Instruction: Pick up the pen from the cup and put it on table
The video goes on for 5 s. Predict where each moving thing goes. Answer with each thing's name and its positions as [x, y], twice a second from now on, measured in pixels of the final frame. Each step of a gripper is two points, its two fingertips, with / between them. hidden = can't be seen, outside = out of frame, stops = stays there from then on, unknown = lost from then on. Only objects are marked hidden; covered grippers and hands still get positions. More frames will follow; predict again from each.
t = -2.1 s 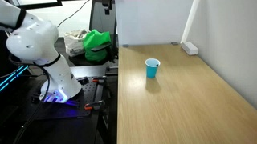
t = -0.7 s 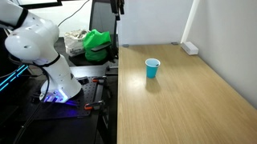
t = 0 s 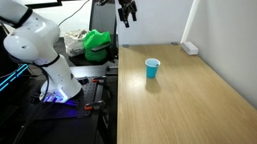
gripper: [129, 27]/[135, 21] [135, 33]/[143, 27] [139, 38]/[148, 32] [140, 39]/[148, 34] [141, 41]/[150, 35] [144, 43]/[152, 38] [145, 47]/[153, 43] [144, 52]/[150, 48] [146, 56]/[153, 52] [149, 60]/[155, 56] [150, 61]/[154, 57]

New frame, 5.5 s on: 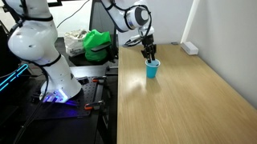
green pen: [153, 70] [153, 70] [153, 70] [153, 70] [153, 70] [153, 70] [153, 70] [153, 69] [152, 69] [151, 68] [150, 66]
gripper: [150, 62]/[154, 60] [152, 63]/[154, 61] [152, 64]/[155, 62] [153, 65]/[156, 63] [153, 66]/[156, 64] [154, 66]/[157, 64] [154, 67]/[157, 65] [155, 67]/[158, 66] [156, 66]/[157, 66] [154, 64]/[155, 63] [153, 62]/[154, 61]

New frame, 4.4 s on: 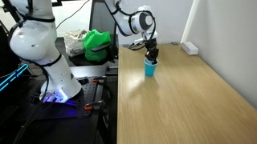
green pen: [151, 68] [150, 66] [149, 64] [147, 61] [144, 57] [146, 57] [149, 58] [154, 62] [158, 66] [160, 72] [162, 78]
gripper: [154, 65]/[155, 64] [153, 62]/[154, 62] [152, 60]/[153, 59] [148, 56]/[149, 55] [145, 53]/[147, 52] [146, 51]/[148, 50] [147, 55]/[149, 54] [151, 60]/[153, 59] [157, 66]/[160, 65] [163, 74]/[165, 73] [162, 81]/[164, 80]

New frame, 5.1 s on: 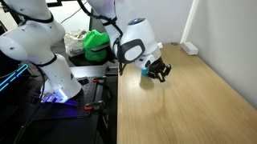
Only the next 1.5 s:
green pen: [162, 79] [167, 89] stops
gripper: [162, 81]/[164, 80] [162, 81]/[173, 77] [160, 73]/[176, 66] [158, 66]/[174, 57]

